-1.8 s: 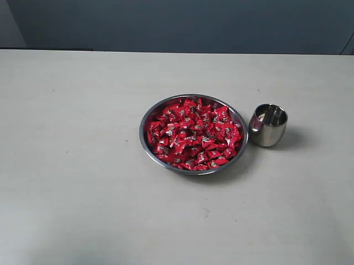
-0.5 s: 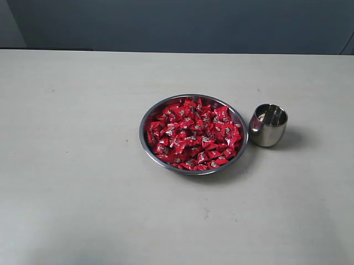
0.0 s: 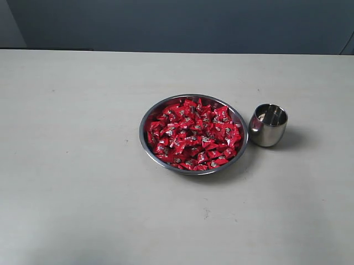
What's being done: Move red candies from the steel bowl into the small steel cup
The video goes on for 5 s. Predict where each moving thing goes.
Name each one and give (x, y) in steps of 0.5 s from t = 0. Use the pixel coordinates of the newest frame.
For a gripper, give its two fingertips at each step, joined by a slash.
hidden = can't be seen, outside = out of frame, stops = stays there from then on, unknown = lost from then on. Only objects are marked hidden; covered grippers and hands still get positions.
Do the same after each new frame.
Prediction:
red wrapped candy: (210, 129) (210, 129) (210, 129) (210, 129) (210, 129) (210, 129) (209, 130) (207, 121) (248, 98) hidden hidden
robot's right gripper: outside outside outside (306, 125)/(307, 125) (241, 110)/(253, 110) (212, 121)/(224, 117) (206, 129)/(217, 125) (213, 124)/(213, 124) (228, 83)/(228, 83) (265, 105)/(265, 105) (242, 89)/(256, 90)

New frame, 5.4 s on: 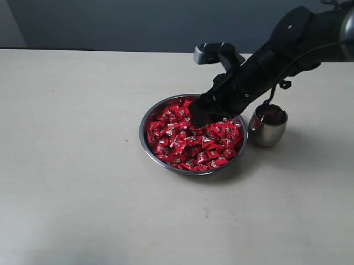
red wrapped candy: (192, 141) (193, 141) (194, 142) (217, 113) (254, 97) (265, 101) hidden hidden hidden hidden hidden
robot's right gripper: (191, 123)/(205, 119) (195, 139)/(209, 132) (199, 147)/(206, 143) (205, 116)/(212, 111) (262, 93)/(270, 90) (265, 107)/(273, 105) (255, 107)/(271, 104) (195, 133)/(209, 129) (194, 143)/(204, 141) (207, 119)/(215, 116) (265, 109)/(273, 107)

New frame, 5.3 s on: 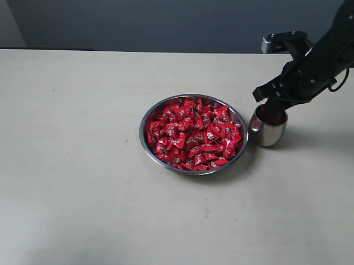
red wrapped candy: (171, 130) (171, 130) (171, 130) (171, 130) (171, 130) (171, 129) (173, 131) (173, 131) (178, 124) (211, 97) (274, 101)
robot's right gripper: (267, 111)/(275, 109) (262, 116)/(278, 112) (249, 96)/(259, 96) (189, 136)/(207, 129) (185, 146)/(202, 139) (183, 145)/(194, 141) (186, 128)/(186, 128) (178, 120)/(193, 115) (174, 127)/(185, 125) (195, 85)/(196, 85) (268, 97)/(268, 97)

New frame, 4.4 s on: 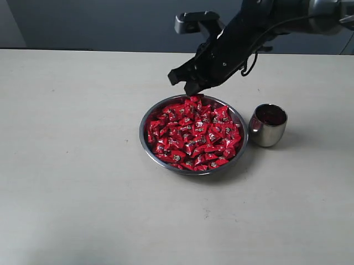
red wrapped candy: (195, 98) (275, 96) (270, 121) hidden hidden hidden hidden hidden hidden hidden hidden
red wrapped candy: (209, 148) (209, 148) (209, 148) (209, 148) (209, 148) (207, 148) (207, 141) (212, 125) (216, 108) (193, 137) (192, 144)
robot's right gripper: (186, 94)/(187, 94) (263, 88)/(263, 88) (263, 106)/(270, 106) (249, 102)/(262, 103) (211, 126)/(223, 124) (200, 139)/(211, 136) (204, 149)/(215, 146) (207, 143)/(207, 143) (226, 108)/(226, 108) (203, 141)/(203, 141) (200, 147)/(211, 144)

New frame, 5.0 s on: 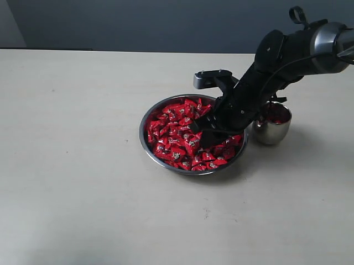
red wrapped candy: (192, 144) (189, 145) (187, 146) (190, 138) (238, 99) (268, 102) (276, 117) (277, 120) stops
robot's right gripper: (200, 147)/(211, 144) (190, 144)/(200, 142) (186, 151)/(203, 149) (192, 145)/(193, 145) (237, 97)/(238, 97) (278, 103)/(279, 103) (271, 102)/(282, 102) (250, 96)/(256, 96) (206, 102)/(212, 101) (190, 121)/(203, 117) (169, 155)/(184, 150)

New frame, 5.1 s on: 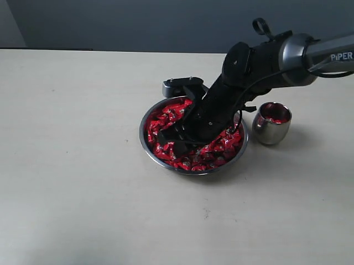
red wrapped candy: (172, 152) (176, 134) (259, 95) (278, 112) (278, 120) stops
red wrapped candy: hidden (176, 141) (176, 141) (176, 141) (176, 141) (174, 140) (171, 138) (168, 137) (214, 109) (268, 99) (270, 108)
robot's right gripper: (172, 155)/(180, 153) (179, 135)/(179, 135) (265, 86)/(265, 86) (279, 101)/(284, 102) (247, 102)/(258, 104) (179, 133)/(190, 131) (171, 148)/(182, 143) (175, 151)/(175, 151) (219, 113)/(219, 113) (283, 105)/(284, 105) (275, 113)/(286, 112)

